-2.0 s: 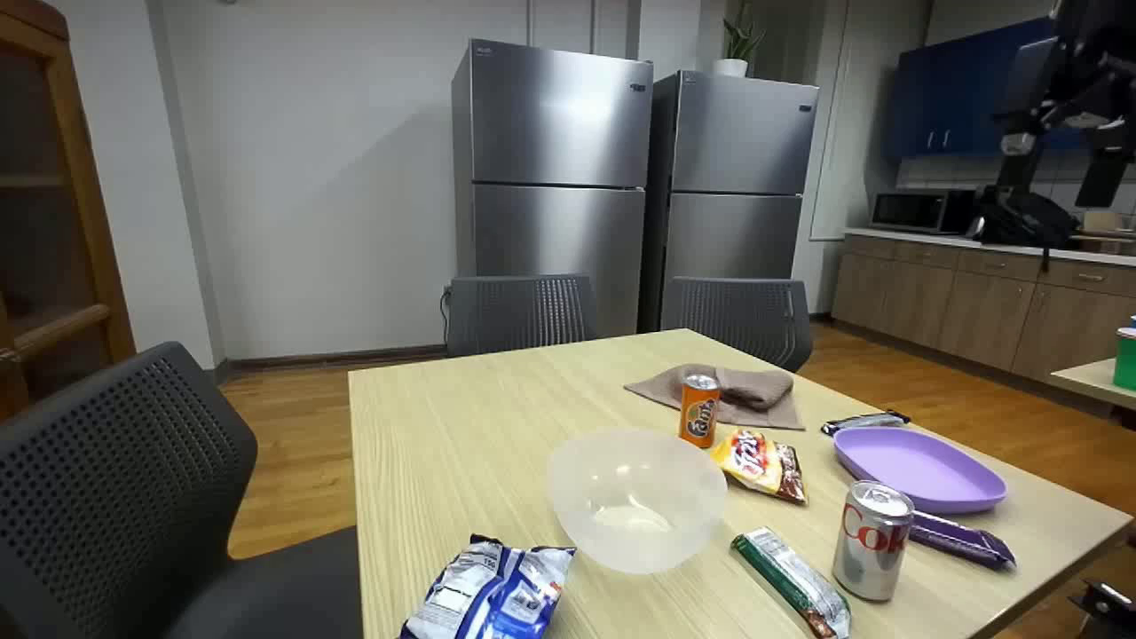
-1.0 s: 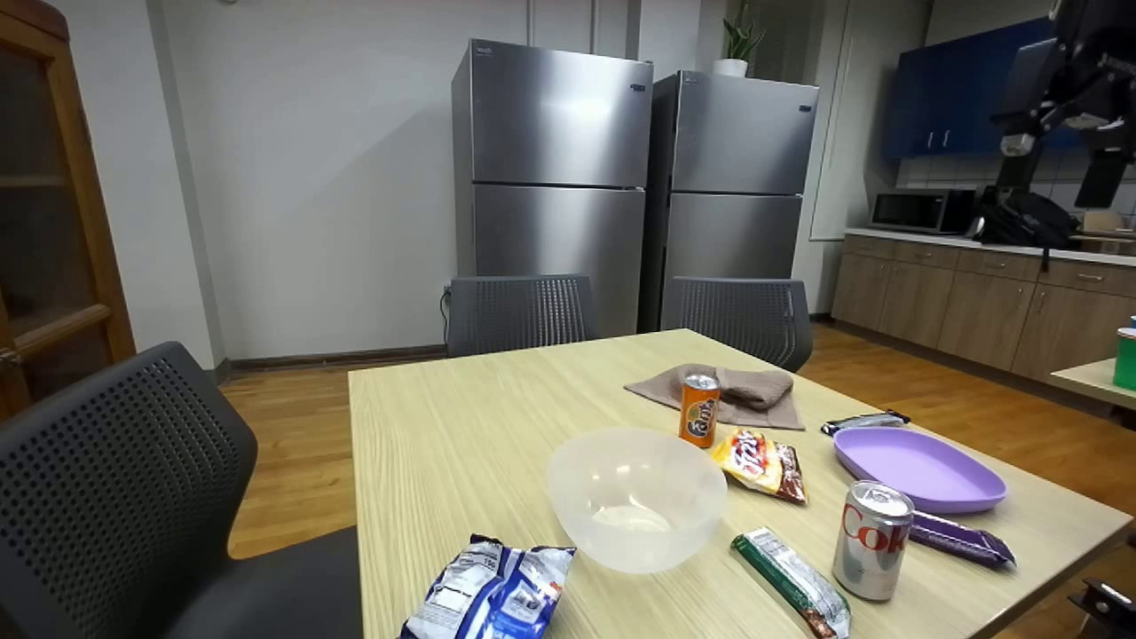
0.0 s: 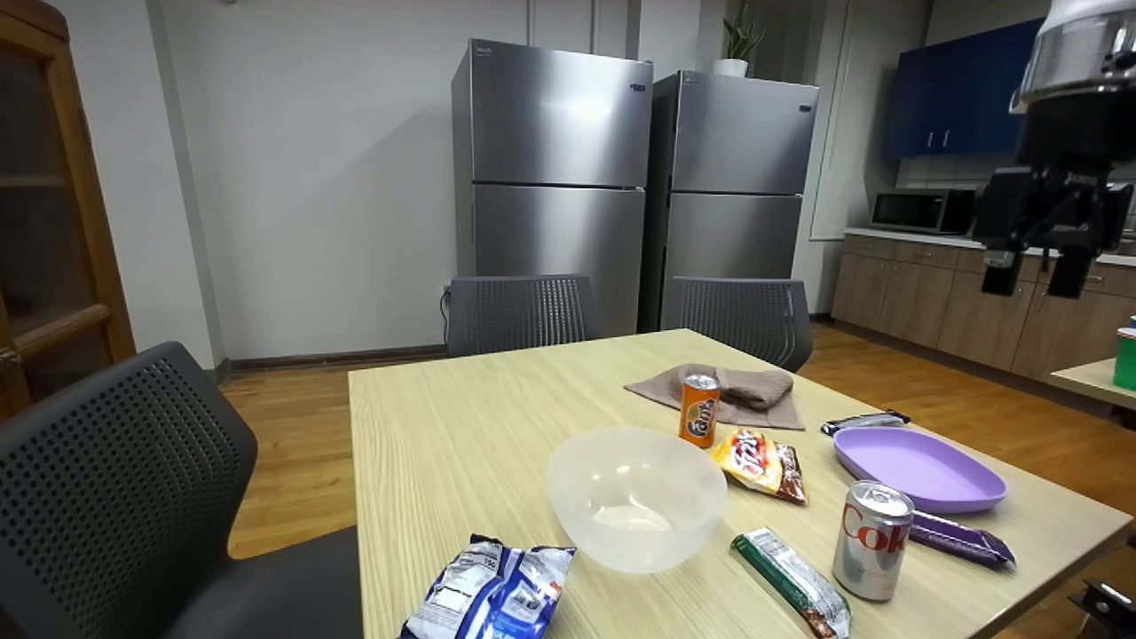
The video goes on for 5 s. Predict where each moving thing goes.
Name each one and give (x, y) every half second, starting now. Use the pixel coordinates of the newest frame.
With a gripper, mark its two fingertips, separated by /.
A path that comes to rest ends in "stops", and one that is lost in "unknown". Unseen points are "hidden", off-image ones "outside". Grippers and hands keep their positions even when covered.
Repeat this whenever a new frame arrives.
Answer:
gripper: (1057, 294)/(1001, 294) (1015, 350)/(978, 363) (1000, 384)/(977, 405) (999, 382)/(976, 404) (989, 404)/(972, 429) (953, 443)/(945, 478) (948, 491)/(950, 535) (960, 511)/(964, 558) (962, 523)/(967, 571) (957, 520)/(961, 566) (953, 529)/(955, 566)

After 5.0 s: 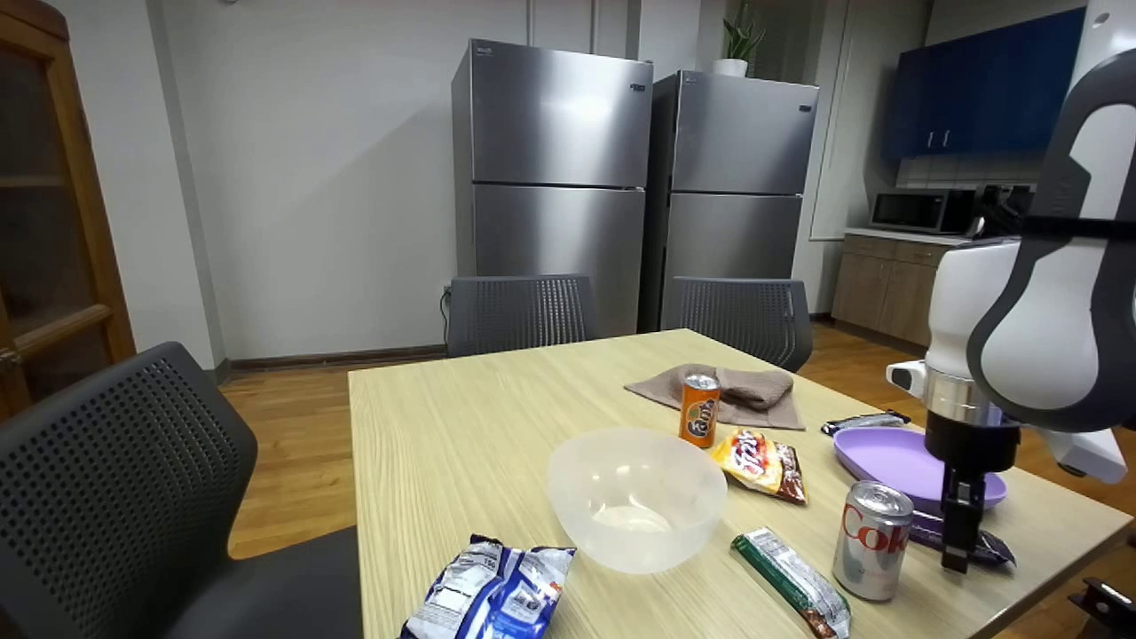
purple snack bar: (946, 536) (944, 538) (939, 527) (922, 494) (910, 473) (896, 441) (891, 442) (901, 454) (895, 470) stops
gripper: (953, 529)/(955, 566) (948, 545)/(950, 560) (943, 536)/(944, 545) (934, 504)/(933, 512) (917, 484)/(913, 489) (904, 450)/(898, 454) (900, 452)/(893, 455) (909, 464)/(901, 466) (911, 462)/(888, 469) (941, 421)/(895, 431) (948, 413)/(901, 422)

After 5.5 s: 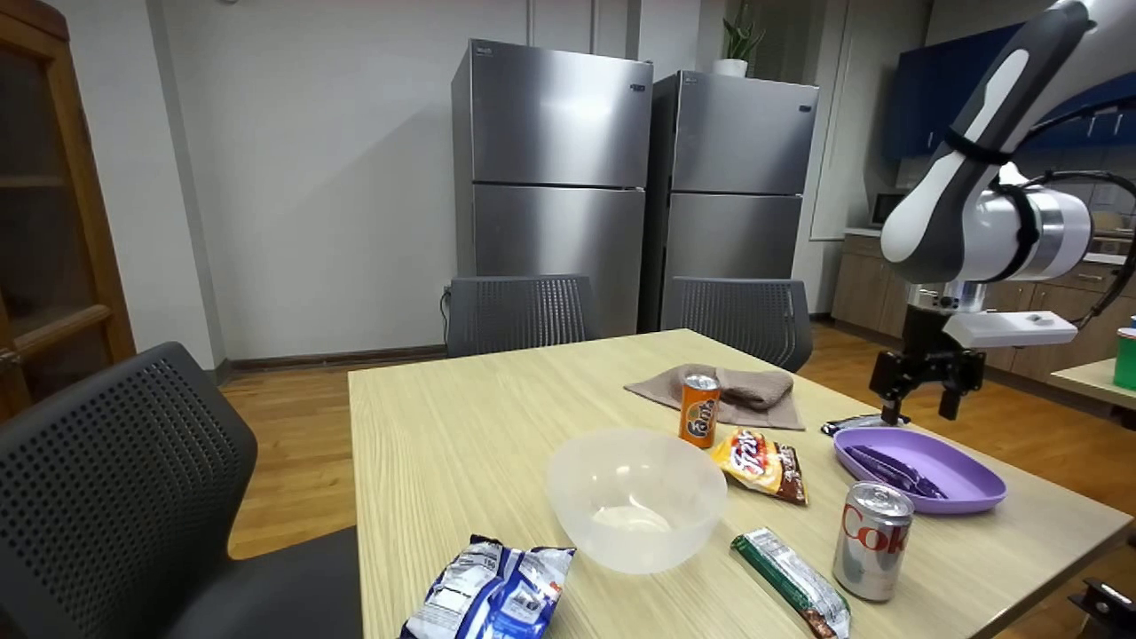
black and silver snack bar: (866, 422) (866, 422) (866, 422) (866, 422) (866, 422) (864, 421) (863, 419) (867, 413) (887, 404) (911, 417) (938, 439)
gripper: (943, 416)/(893, 423) (915, 413)/(857, 413) (901, 408)/(844, 403) (899, 416)/(841, 409) (897, 429)/(840, 421) (884, 430)/(841, 424) (869, 427)/(854, 424) (877, 418)/(863, 416) (888, 404)/(874, 403) (905, 416)/(891, 416) (932, 438)/(917, 438)

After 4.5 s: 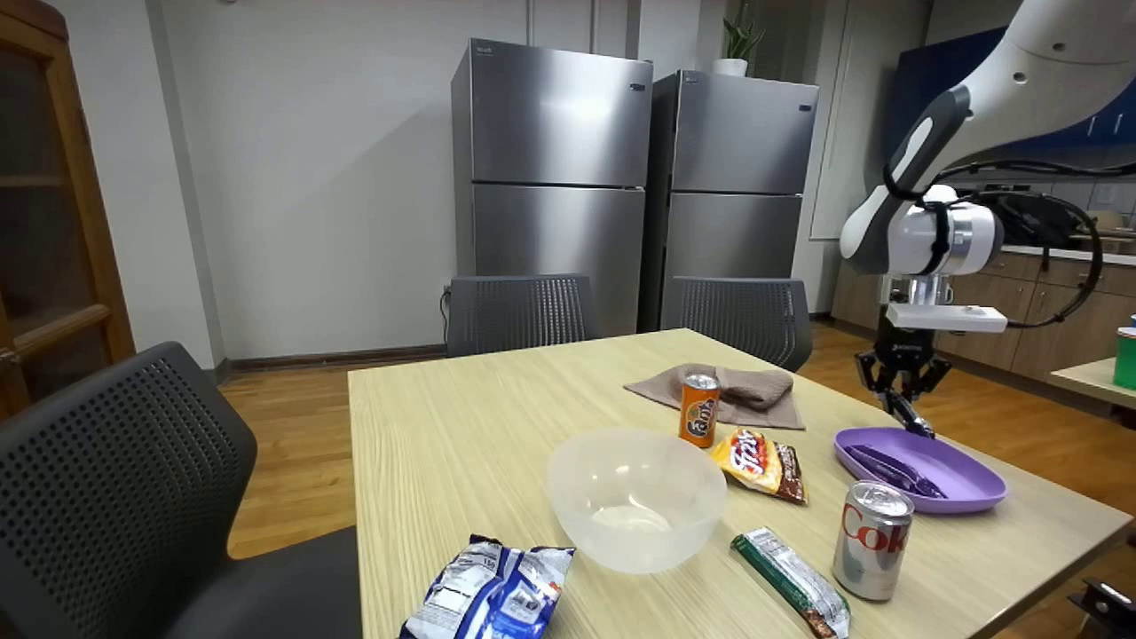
black and silver snack bar: (909, 415) (936, 437) (954, 464) (945, 482) stops
gripper: (904, 415)/(890, 415) (930, 437)/(915, 436) (942, 458)/(927, 458) (942, 457)/(909, 458) (950, 446)/(890, 448) (907, 431)/(854, 434) (860, 422)/(814, 427) (831, 417)/(802, 430) (816, 417)/(803, 436) (815, 417)/(802, 436) (796, 416)/(784, 436)

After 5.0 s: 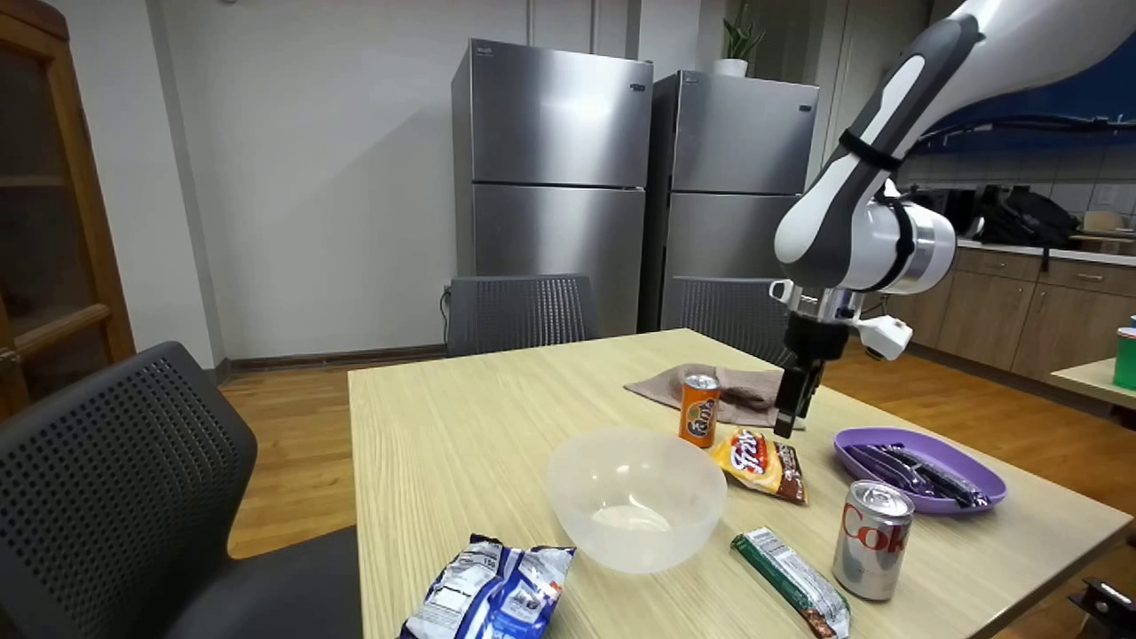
Fritos chip bag: (758, 463) (758, 463) (759, 464) (757, 464) (752, 461) (754, 455) (757, 426) (746, 394) (726, 386) (686, 395) (656, 409)
gripper: (796, 416)/(784, 436) (783, 432)/(773, 453) (777, 444)/(769, 464) (772, 455)/(769, 463) (768, 456)/(768, 456) (770, 450)/(770, 450) (776, 421)/(776, 421) (769, 386)/(769, 386) (747, 381)/(747, 381) (713, 386)/(713, 386) (676, 401)/(676, 401)

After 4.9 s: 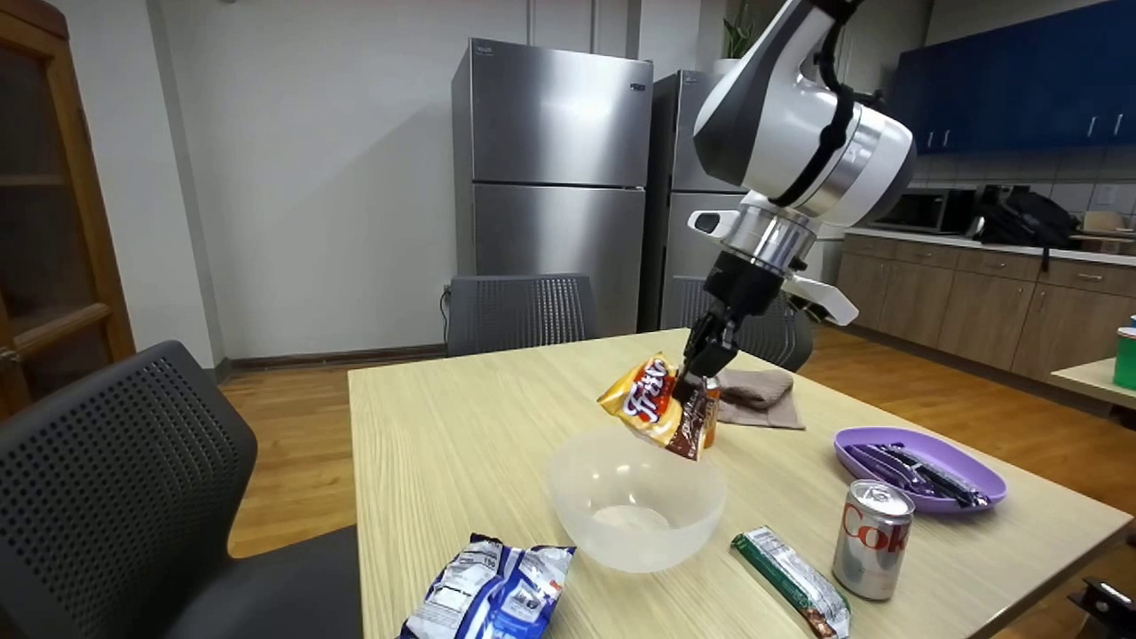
Fritos chip bag: (660, 406) (630, 423) (625, 461) (628, 470) stops
gripper: (680, 398)/(681, 398) (652, 414)/(652, 414) (645, 416)/(646, 429) (652, 395)/(659, 426) (657, 362)/(671, 399) (669, 353)/(688, 392) (690, 384)/(709, 424) (691, 385)/(709, 425) (681, 392)/(697, 432) (647, 403)/(651, 445) (605, 410)/(590, 453)

